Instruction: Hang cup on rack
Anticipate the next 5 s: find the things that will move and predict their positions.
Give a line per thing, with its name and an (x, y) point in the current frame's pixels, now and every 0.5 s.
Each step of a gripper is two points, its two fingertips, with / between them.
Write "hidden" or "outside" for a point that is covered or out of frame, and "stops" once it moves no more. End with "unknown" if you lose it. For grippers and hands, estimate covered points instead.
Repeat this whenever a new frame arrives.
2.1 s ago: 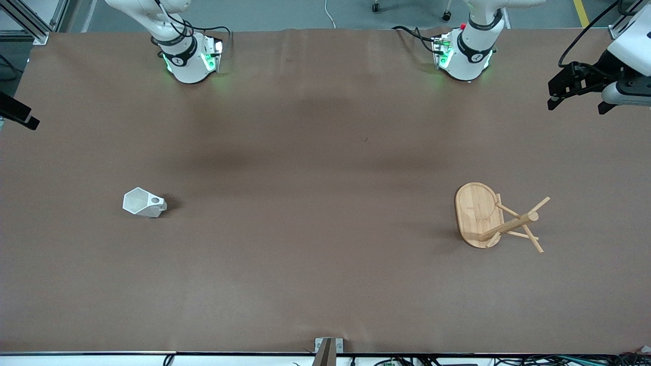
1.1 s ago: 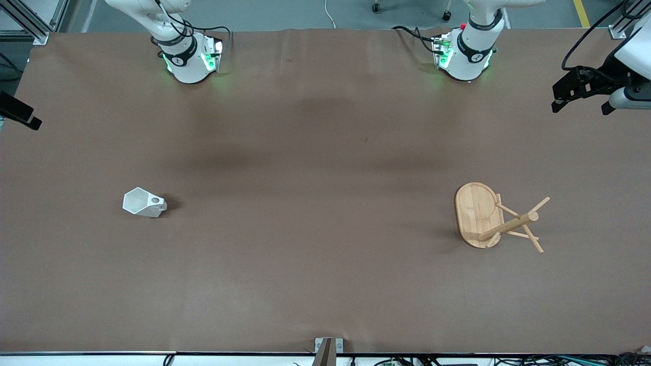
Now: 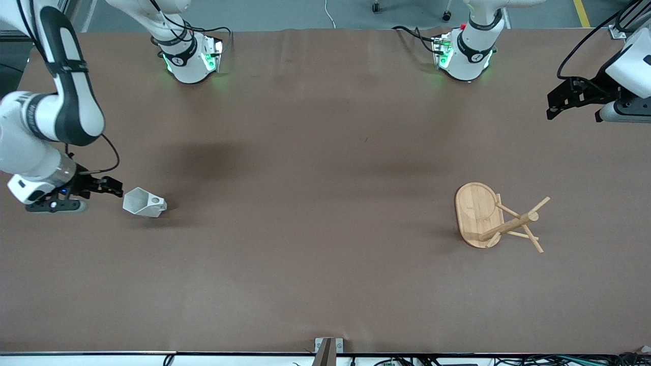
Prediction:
white faceted cup: (143, 202) (143, 202) (143, 202) (142, 200) (139, 192) (208, 179) (288, 152) (333, 132) (340, 123) (338, 115) (337, 111)
robot's left gripper: (550, 116)/(595, 118) (551, 116)/(595, 118) (552, 116)/(596, 118) (565, 113)/(610, 117) (561, 111)/(606, 116) (485, 94)/(524, 110) (385, 72)/(413, 102) (347, 85)/(370, 118) (350, 98)/(368, 131) (343, 96)/(361, 130) (337, 93)/(355, 127)
robot's right gripper: (90, 196)/(120, 195) (112, 204)/(135, 201) (123, 206)/(134, 205) (129, 206)/(130, 206) (126, 195)/(127, 195) (205, 183)/(205, 182) (284, 154)/(284, 154) (328, 135)/(328, 135) (334, 124)/(334, 124) (333, 118)/(334, 118) (333, 114)/(334, 113)

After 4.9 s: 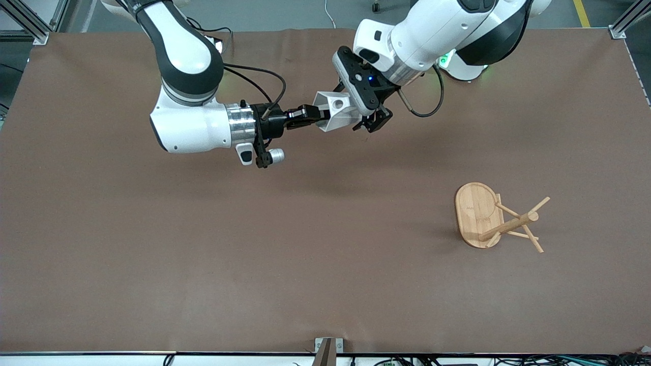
white faceted cup: (338, 111) (336, 113) (336, 114) (337, 116) (356, 132) (382, 153) (417, 174) (430, 185) (432, 189) (449, 196) (461, 204)
robot's left gripper: (338, 93)/(356, 127) (338, 96)/(352, 125) (339, 95)/(353, 124) (342, 99)/(356, 127) (348, 106)/(364, 132) (370, 131)/(394, 149) (407, 156)/(434, 167) (418, 168)/(444, 174) (418, 173)/(443, 179) (440, 180)/(465, 188) (450, 187)/(475, 195)
robot's right gripper: (334, 114)/(334, 113) (333, 116)/(333, 115) (333, 114)/(334, 114) (311, 114)/(324, 109) (222, 156)/(247, 158) (93, 174)/(126, 183) (20, 131)/(58, 141) outside/(31, 118) outside/(36, 118) stops

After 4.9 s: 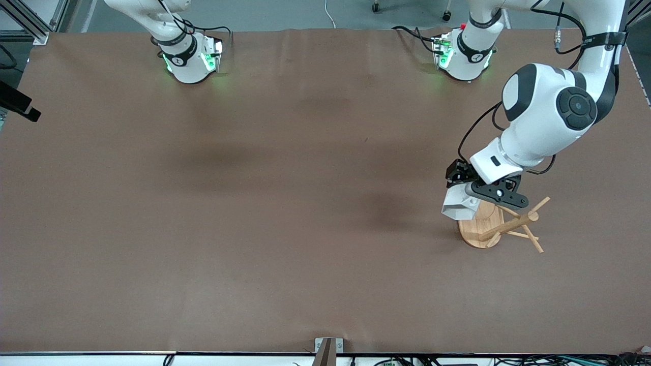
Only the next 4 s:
white faceted cup: (461, 202) (463, 208) (472, 211) (478, 213) (485, 214) (493, 220) (498, 225) stops
robot's left gripper: (450, 185)/(476, 193) (452, 191)/(477, 199) (461, 194)/(486, 201) (469, 196)/(494, 203) (474, 197)/(499, 204) (477, 198)/(503, 205) (484, 189)/(516, 198) (529, 151)/(566, 161) (565, 125)/(610, 132)

